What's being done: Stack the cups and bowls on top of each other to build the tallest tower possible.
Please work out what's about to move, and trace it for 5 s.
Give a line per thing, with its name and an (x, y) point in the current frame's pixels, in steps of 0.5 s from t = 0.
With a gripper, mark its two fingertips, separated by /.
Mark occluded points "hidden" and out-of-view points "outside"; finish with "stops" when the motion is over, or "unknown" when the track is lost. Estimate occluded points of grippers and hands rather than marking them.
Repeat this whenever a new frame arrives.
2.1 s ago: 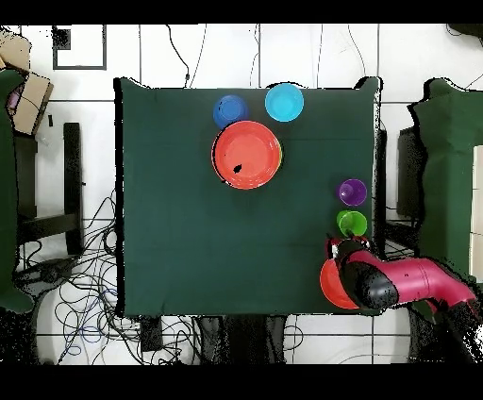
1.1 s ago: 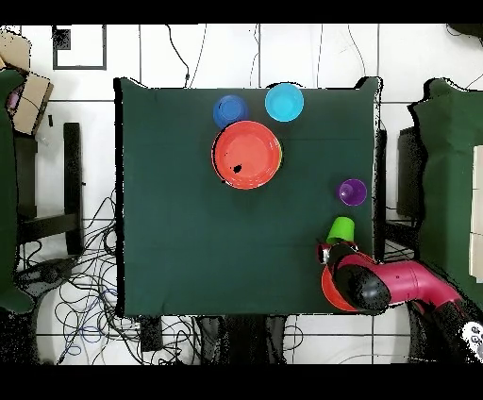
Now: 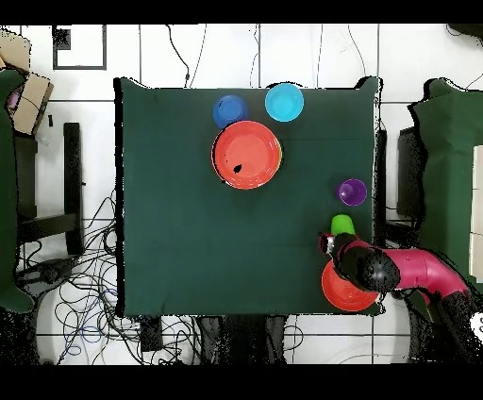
green cup: (343, 228) (341, 223) (339, 216) (337, 215) (331, 209) (325, 201) hidden hidden hidden hidden (249, 149)
gripper: (322, 234)/(335, 235) (319, 223)/(332, 224) (325, 214)/(325, 214) (325, 214)/(325, 214) (319, 206)/(319, 206) (306, 198)/(306, 198) (283, 195)/(283, 195) (265, 194)/(265, 194) (254, 182)/(254, 182) (239, 163)/(239, 163) (236, 151)/(236, 151)

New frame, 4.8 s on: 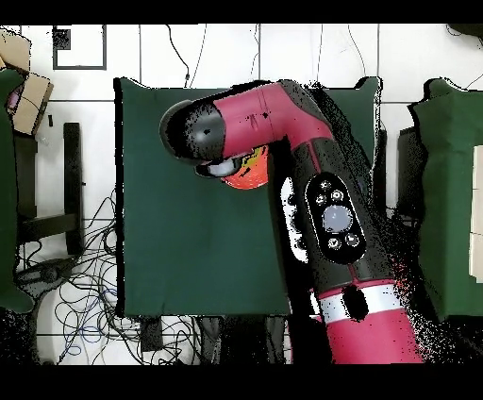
green cup: (246, 149) (253, 150) (260, 154) (266, 157) (262, 158) (254, 161) (253, 163) (256, 167) (251, 170) (237, 172) (234, 173)
gripper: (235, 154)/(235, 154) (242, 155)/(242, 155) (249, 159)/(249, 159) (255, 157)/(255, 157) (253, 158)/(253, 158) (243, 162)/(243, 162) (241, 163)/(241, 163) (247, 165)/(247, 165) (242, 168)/(242, 168) (227, 171)/(227, 171) (227, 172)/(227, 172)

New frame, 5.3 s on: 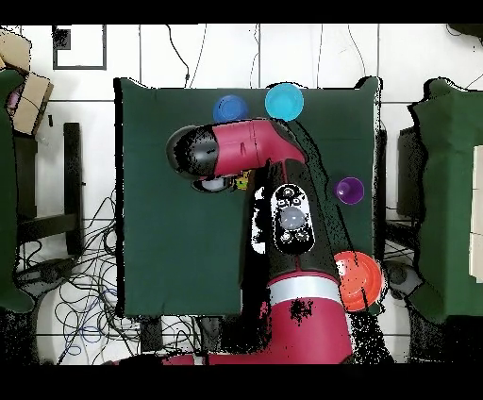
green cup: (239, 174) (246, 172) (246, 161) (244, 144) (244, 141) stops
gripper: (232, 172)/(232, 172) (239, 172)/(239, 172) (238, 159)/(238, 159) (235, 138)/(235, 138) (235, 137)/(235, 137) (235, 137)/(235, 137) (235, 138)/(235, 138) (235, 139)/(235, 139) (236, 136)/(236, 136) stops

